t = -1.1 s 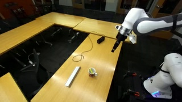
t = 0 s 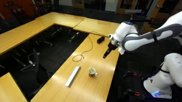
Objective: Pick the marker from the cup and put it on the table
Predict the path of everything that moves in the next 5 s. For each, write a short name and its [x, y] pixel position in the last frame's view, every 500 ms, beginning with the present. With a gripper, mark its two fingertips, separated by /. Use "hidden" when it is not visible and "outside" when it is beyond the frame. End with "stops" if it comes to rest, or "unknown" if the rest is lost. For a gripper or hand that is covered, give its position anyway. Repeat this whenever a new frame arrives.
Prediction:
yellow marker: [91, 71] [91, 71] [91, 71] [91, 71] [91, 71] [91, 71] [91, 71] [91, 71] [92, 70] [94, 66] [102, 66]
gripper: [107, 53]/[104, 57] [102, 61]/[98, 65] [99, 63]/[95, 68] [99, 65]/[95, 69] [97, 68]/[94, 70] [94, 69]/[92, 71] [93, 70]/[91, 72] [92, 71]/[92, 72] [92, 69]/[91, 70] [94, 64]/[93, 65] [103, 64]/[102, 65]

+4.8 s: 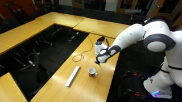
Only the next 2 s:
yellow marker: [99, 64] [106, 68] [105, 72] stops
gripper: [99, 63]/[98, 64] [106, 67]/[105, 68] [105, 70]/[104, 71] [103, 69]/[101, 71] [100, 64]/[97, 68]

